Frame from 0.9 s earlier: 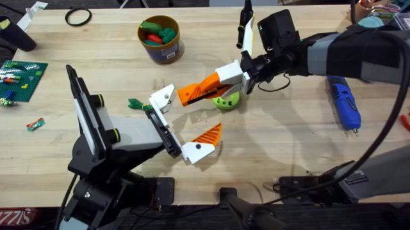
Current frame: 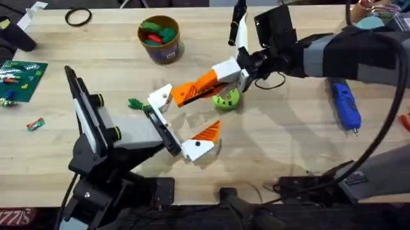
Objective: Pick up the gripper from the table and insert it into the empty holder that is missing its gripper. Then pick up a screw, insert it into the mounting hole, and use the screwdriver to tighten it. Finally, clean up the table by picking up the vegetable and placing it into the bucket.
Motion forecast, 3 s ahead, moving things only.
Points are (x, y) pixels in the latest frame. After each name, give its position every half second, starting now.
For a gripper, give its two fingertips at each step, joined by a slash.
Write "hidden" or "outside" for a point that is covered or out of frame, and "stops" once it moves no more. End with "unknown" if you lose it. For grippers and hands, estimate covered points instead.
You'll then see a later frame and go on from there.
orange gripper finger: (188, 93) (185, 94) (182, 94) (178, 95) stops
left gripper: (220, 120)/(173, 86) (219, 119)/(172, 86) (219, 118)/(174, 86) (217, 117)/(185, 88) (217, 116)/(193, 88) (218, 119)/(195, 89) (220, 121)/(197, 91)
right gripper: (183, 95)/(186, 99) (180, 95)/(183, 99) (176, 95)/(179, 100) (170, 96)/(174, 100) (167, 96)/(170, 100) (167, 95)/(172, 101) (168, 92)/(177, 102)

